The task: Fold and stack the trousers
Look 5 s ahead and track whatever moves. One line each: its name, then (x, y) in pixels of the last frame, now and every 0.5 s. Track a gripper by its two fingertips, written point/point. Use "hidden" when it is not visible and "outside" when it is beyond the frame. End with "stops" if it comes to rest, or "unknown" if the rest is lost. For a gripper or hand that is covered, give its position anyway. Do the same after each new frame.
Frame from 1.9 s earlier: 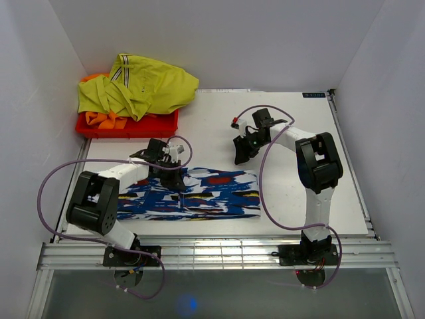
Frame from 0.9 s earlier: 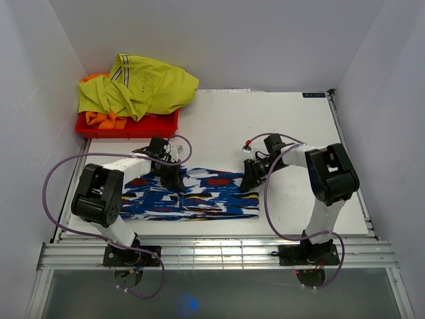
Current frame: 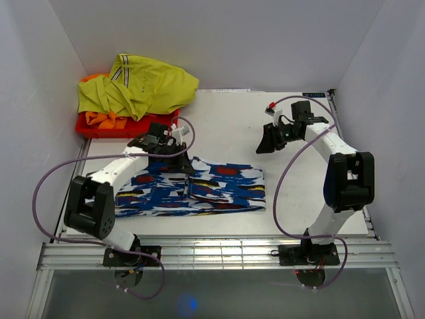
blue patterned trousers: (177, 190) (171, 190) (167, 190) (167, 190) (167, 190) (169, 190) (171, 190) (171, 190) (171, 190) (175, 189) (210, 180)
robot's left gripper: (194, 173)/(194, 173) (175, 184)/(175, 184) (175, 185)/(175, 185) (174, 185)/(174, 185) (175, 185)/(175, 185) (175, 185)/(175, 185) (175, 185)/(175, 185) (172, 184)/(183, 181) (142, 153)/(158, 150) (91, 180)/(105, 170) (98, 182)/(112, 176)
robot's right gripper: (256, 152)/(261, 150) (255, 156)/(260, 154) (243, 177)/(246, 176) (244, 188)/(248, 188) (238, 203)/(241, 202) (238, 191)/(241, 191) (237, 172)/(239, 172) (248, 157)/(256, 157) (252, 182)/(258, 184) (253, 187)/(253, 187) (301, 168)/(301, 168)

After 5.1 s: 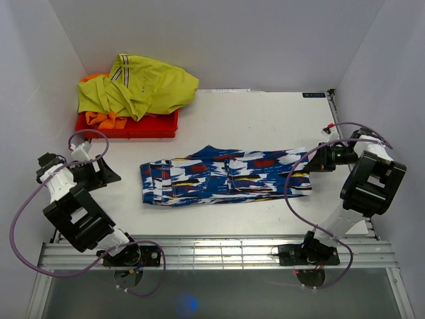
blue patterned trousers: (222, 177) (222, 178) (222, 178) (236, 173) (242, 171) (235, 172) (227, 176) (220, 181) (216, 183) (214, 183) (213, 184)
robot's left gripper: (106, 183)/(120, 178) (126, 182)/(138, 176) (131, 185)/(141, 177) (135, 185)/(145, 177) (154, 184)/(163, 179) (174, 189)/(177, 186) (177, 191)/(177, 191) stops
robot's right gripper: (304, 170)/(304, 170) (305, 177)/(315, 181) (301, 182)/(306, 186) (313, 175)/(313, 176) (307, 149)/(307, 149) (271, 148)/(271, 148) (231, 162)/(232, 162) (205, 185)/(205, 185) (190, 185)/(190, 185) (182, 190)/(182, 190) (177, 192)/(178, 192)

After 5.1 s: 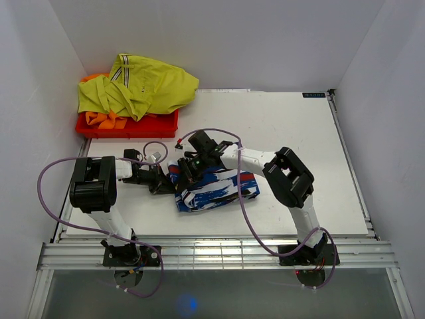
blue patterned trousers: (212, 184) (212, 184) (212, 183) (213, 182) (213, 180) (213, 178) (213, 174) (212, 168) stops
robot's left gripper: (177, 191)/(177, 191) (174, 190)/(176, 188) (146, 175)/(152, 171) (186, 194)/(189, 192) (181, 185)/(183, 183) (178, 159)/(181, 159) (185, 163)/(187, 160) (184, 162)/(187, 160) (185, 193)/(188, 190) (171, 150)/(182, 151) (147, 143)/(165, 141)
robot's right gripper: (177, 192)/(177, 192) (174, 195)/(178, 195) (183, 168)/(190, 166) (237, 180)/(242, 181) (241, 188)/(246, 191) (238, 155)/(243, 155) (234, 159)/(237, 160) (238, 154)/(242, 155) (237, 184)/(240, 187) (234, 156)/(247, 151) (198, 186)/(208, 170)

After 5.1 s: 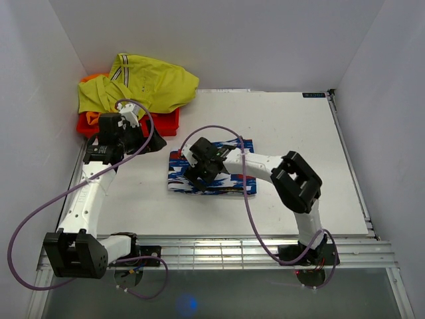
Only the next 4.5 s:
blue patterned trousers: (212, 169) (252, 156) (279, 152) (279, 151) (283, 142) (290, 122) (296, 108) stops
robot's left gripper: (146, 145)/(165, 142) (148, 150)/(166, 146) (151, 148)/(169, 145) (152, 148)/(169, 144) (150, 148)/(168, 145) (149, 148)/(166, 145) (147, 151)/(165, 147) (143, 151)/(161, 147) (137, 149)/(155, 147) (134, 163)/(154, 166)
robot's right gripper: (200, 187)/(210, 172) (240, 175)/(250, 161) (270, 164)/(281, 151) (271, 158)/(290, 154) (273, 162)/(292, 161) (286, 138)/(305, 136) (291, 124)/(309, 122) (292, 121)/(309, 119) (310, 87)/(333, 82) (303, 174)/(323, 165)

